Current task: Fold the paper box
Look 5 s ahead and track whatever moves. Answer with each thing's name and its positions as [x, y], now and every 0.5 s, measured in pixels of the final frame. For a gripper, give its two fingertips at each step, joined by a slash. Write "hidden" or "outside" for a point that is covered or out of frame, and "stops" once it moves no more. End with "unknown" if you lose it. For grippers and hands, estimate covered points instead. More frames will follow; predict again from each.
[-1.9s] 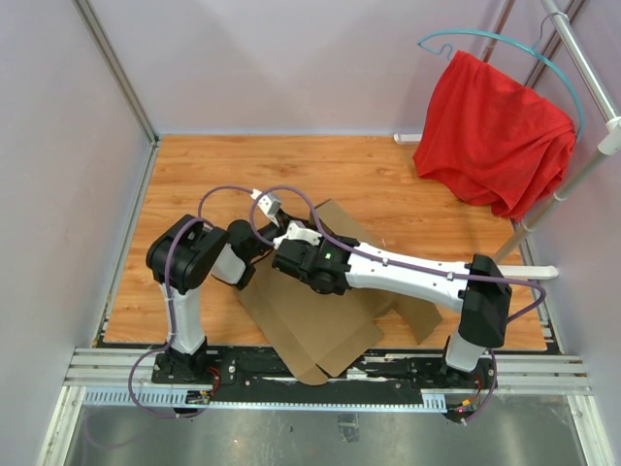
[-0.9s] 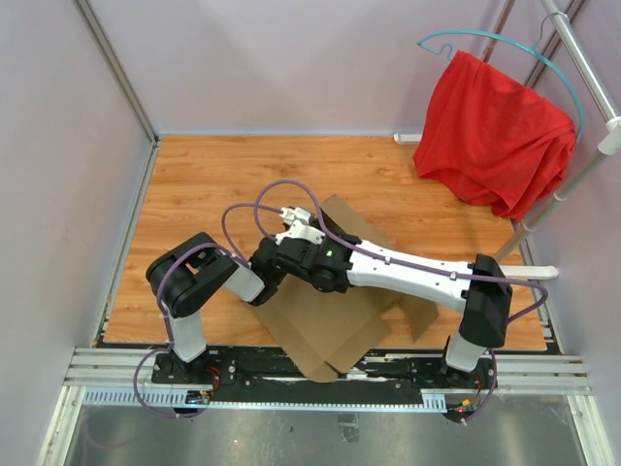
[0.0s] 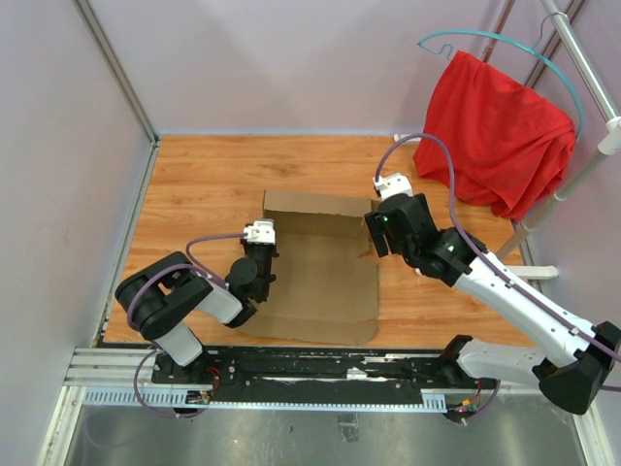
robot's left gripper: [266, 218]/[266, 218] [256, 229]/[256, 229] [256, 230]/[256, 230] [258, 224]/[258, 224] [259, 223]/[259, 223] [260, 224]/[260, 224] [260, 227]/[261, 227] [254, 226]/[265, 226] [242, 223]/[256, 222] [256, 246]/[268, 247] [258, 236]/[262, 236]
robot's right gripper: [384, 235]/[414, 224] [394, 219]/[414, 214] [382, 228]/[401, 223] [386, 228]/[388, 227] [363, 249]/[365, 247] [378, 227]/[380, 226] [390, 219]/[392, 219] [380, 222]/[382, 221] [374, 226]/[386, 224] [375, 231]/[383, 229] [375, 234]/[380, 233]

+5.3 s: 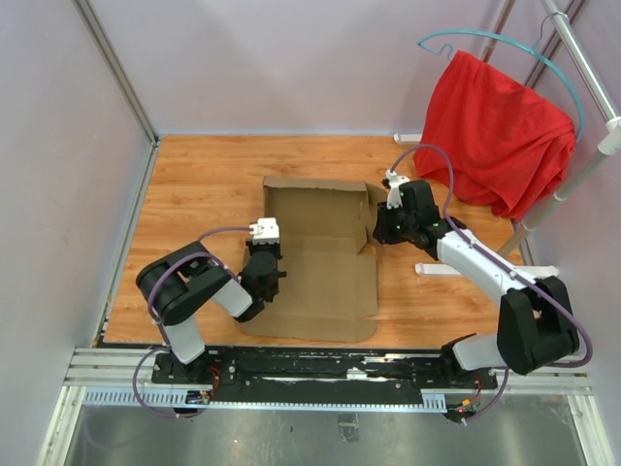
brown cardboard box: [314, 259] [318, 251] [319, 252] [319, 248] [320, 242] [320, 241] [320, 241] [318, 243] [327, 256] [342, 275] [343, 276]
robot's left gripper: [266, 226]/[266, 226] [271, 218]/[271, 218] [258, 220]/[278, 219] [248, 227]/[266, 226] [252, 220]/[269, 220] [261, 220]/[278, 221] [268, 221]/[285, 223] [265, 223]/[282, 225] [270, 226]/[286, 228] [269, 215]/[290, 214] [280, 232]/[299, 234]
robot's right gripper: [374, 234]/[379, 233] [376, 233]/[380, 232] [380, 228]/[383, 228] [378, 224]/[402, 220] [389, 218]/[416, 218] [395, 192]/[417, 198] [387, 199]/[406, 204] [387, 213]/[389, 214] [389, 219]/[390, 219] [398, 225]/[399, 225] [397, 226]/[398, 226]

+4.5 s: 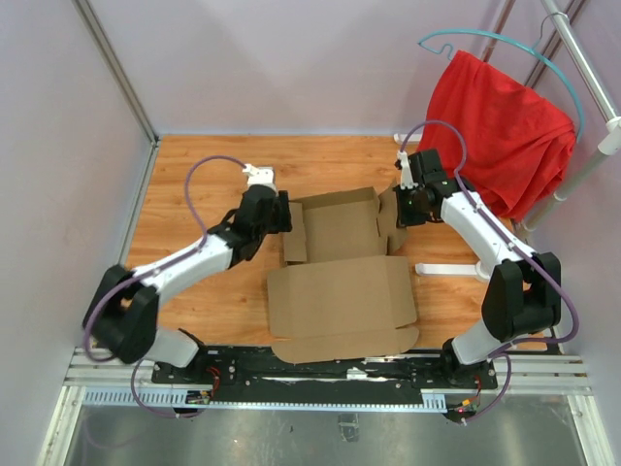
brown cardboard box: [343, 276] [343, 276] [341, 279] [327, 283] [325, 284] [332, 282] [334, 280] [325, 287] [321, 291] stops
robot's left gripper: [270, 215]/[291, 215] [279, 233]/[299, 235] [282, 236]/[296, 239] [279, 234]/[279, 234] [278, 236]/[278, 236] [268, 225]/[285, 229] [272, 221]/[289, 222] [303, 239]/[315, 242] [309, 248]/[321, 250] [307, 253]/[317, 255] [304, 247]/[314, 248]
robot's right gripper: [398, 225]/[399, 225] [397, 226]/[398, 226] [393, 230]/[394, 230] [389, 234]/[390, 234] [388, 233]/[388, 233] [387, 233]/[389, 233] [385, 221]/[386, 221] [367, 231]/[368, 231] [350, 236]/[359, 233] [336, 241]/[345, 237] [337, 238]/[346, 235]

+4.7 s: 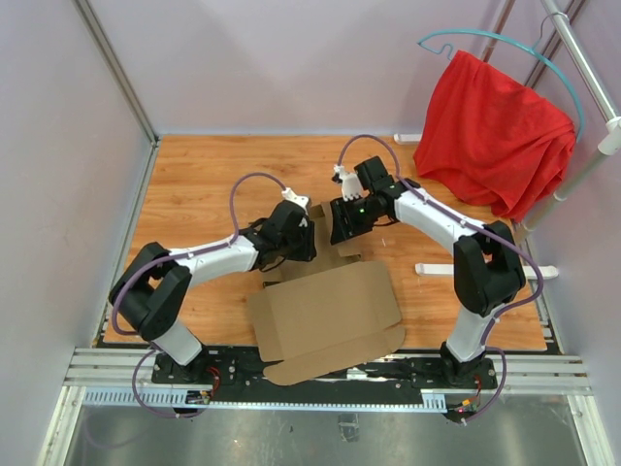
brown cardboard box: [321, 291] [321, 291] [321, 291] [323, 292] [329, 292] [335, 293] [337, 293] [336, 291] [335, 288] [334, 282] [329, 268]
robot's left gripper: [306, 251]/[316, 253] [302, 246]/[312, 248] [302, 243]/[311, 244] [291, 247]/[301, 248] [282, 251]/[292, 252] [279, 250]/[289, 251] [273, 255]/[283, 256] [273, 255]/[283, 255] [272, 255]/[283, 255] [268, 257]/[278, 257] [260, 256]/[271, 257]
robot's right gripper: [332, 242]/[343, 238] [344, 233]/[351, 232] [348, 230]/[355, 227] [343, 233]/[358, 228] [343, 240]/[351, 237] [350, 237]/[352, 236] [352, 236]/[358, 232] [348, 231]/[349, 230] [345, 234]/[358, 226] [356, 238]/[357, 237] [330, 209]/[337, 202]

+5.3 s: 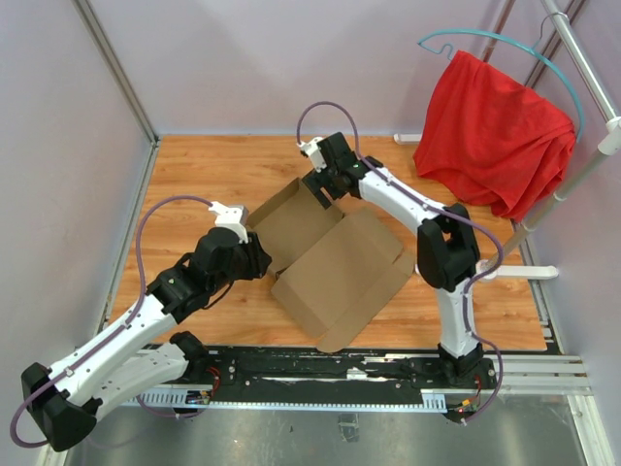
brown cardboard box: [324, 261] [324, 261] [324, 261] [324, 261] [324, 261] [324, 261] [324, 261] [324, 261] [324, 261] [324, 261] [334, 241]
robot's left gripper: [259, 256]/[270, 257] [263, 257]/[274, 258] [265, 261]/[276, 261] [263, 262]/[274, 262] [263, 262]/[274, 263] [262, 261]/[276, 261] [260, 209]/[276, 208] [253, 193]/[269, 194] [261, 195]/[273, 197] [268, 202]/[276, 203] [266, 210]/[273, 210]
robot's right gripper: [325, 199]/[346, 181] [354, 251]/[376, 247] [376, 238]/[400, 236] [373, 242]/[391, 239] [373, 232]/[398, 228] [377, 232]/[401, 230] [380, 244]/[405, 240] [380, 253]/[405, 249] [380, 256]/[404, 251] [378, 259]/[402, 254] [378, 262]/[401, 257]

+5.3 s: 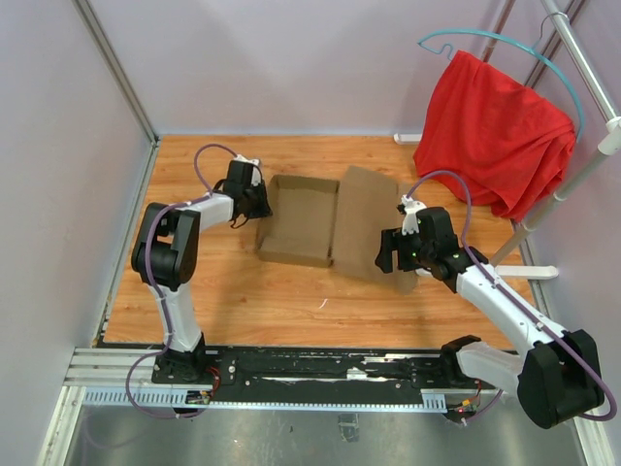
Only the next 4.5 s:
brown cardboard box: [342, 226] [334, 218] [325, 219] [316, 220] [320, 222] [327, 224] [322, 231] [297, 248] [302, 258] [305, 253]
robot's left gripper: [270, 213]/[270, 213] [271, 232]/[271, 232] [254, 245]/[255, 244] [243, 248]/[245, 246] [277, 269]/[283, 261] [244, 266]/[249, 256] [220, 256]/[225, 247] [232, 251]/[239, 245] [248, 260]/[255, 257] [255, 256]/[262, 255]
robot's right gripper: [376, 261]/[400, 256] [378, 262]/[402, 259] [377, 258]/[401, 256] [376, 254]/[401, 250] [370, 255]/[382, 255] [341, 269]/[364, 271] [332, 268]/[344, 270] [358, 260]/[367, 256] [363, 269]/[372, 264] [370, 265]/[371, 265]

